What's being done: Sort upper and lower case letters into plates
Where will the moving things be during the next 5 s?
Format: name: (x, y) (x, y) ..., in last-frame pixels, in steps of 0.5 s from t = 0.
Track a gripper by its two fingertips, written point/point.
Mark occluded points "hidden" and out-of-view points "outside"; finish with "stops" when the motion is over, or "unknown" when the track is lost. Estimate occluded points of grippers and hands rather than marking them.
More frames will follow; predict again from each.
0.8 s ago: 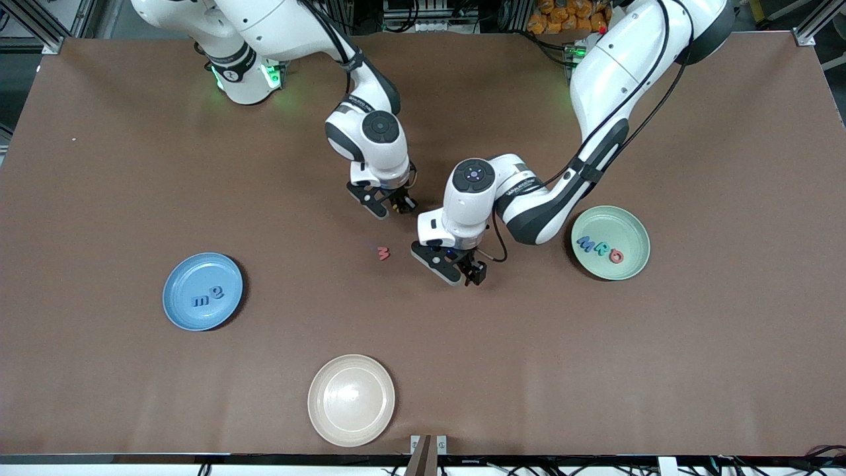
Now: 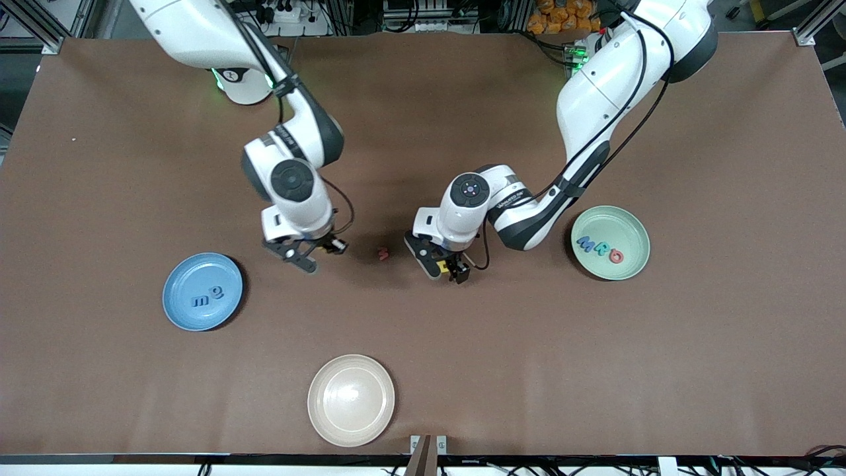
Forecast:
yellow letter H: (442, 267) (441, 267) (440, 265) (439, 263) hidden hidden hidden (600, 224) stops
robot's left gripper: (432, 251)/(451, 278) (434, 250)/(449, 277) (435, 256)/(443, 272) (438, 258)/(444, 268) (462, 245)/(469, 255) (541, 232)/(550, 242) (601, 224)/(611, 232) (600, 218)/(625, 231) (612, 240)/(652, 255) (653, 247)/(701, 260) (699, 222)/(755, 227)
robot's right gripper: (317, 245)/(325, 250) (236, 273)/(247, 276) (204, 285)/(216, 287) (198, 284)/(234, 287) (250, 276)/(287, 277) (316, 261)/(352, 255) (361, 255)/(394, 245) stops

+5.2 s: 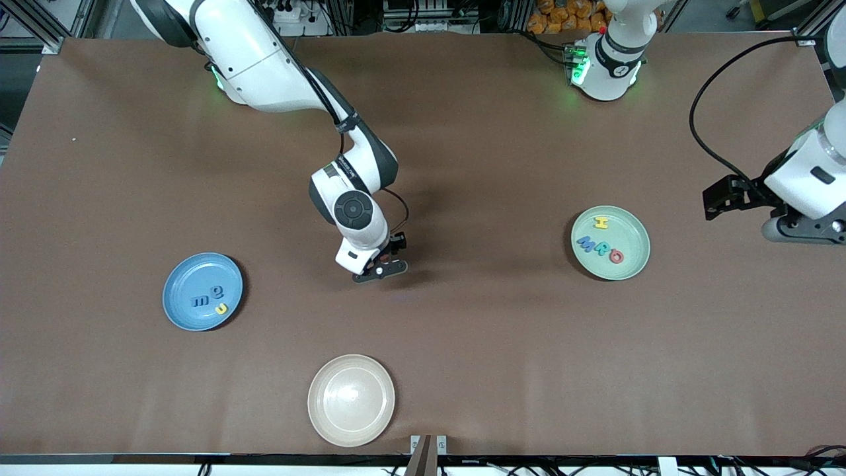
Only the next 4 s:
robot's left gripper: (709, 216)/(769, 219) (700, 189)/(760, 191) (689, 165)/(748, 167) (681, 166)/(739, 168) (691, 170)/(745, 170) (687, 169)/(741, 170) stops
robot's right gripper: (369, 257)/(394, 251) (378, 255)/(387, 252) (350, 273)/(360, 272) (274, 299)/(285, 298) (182, 308)/(194, 305) (176, 292)/(207, 283) (169, 268)/(207, 255) (147, 249)/(189, 236) (80, 229)/(132, 220)

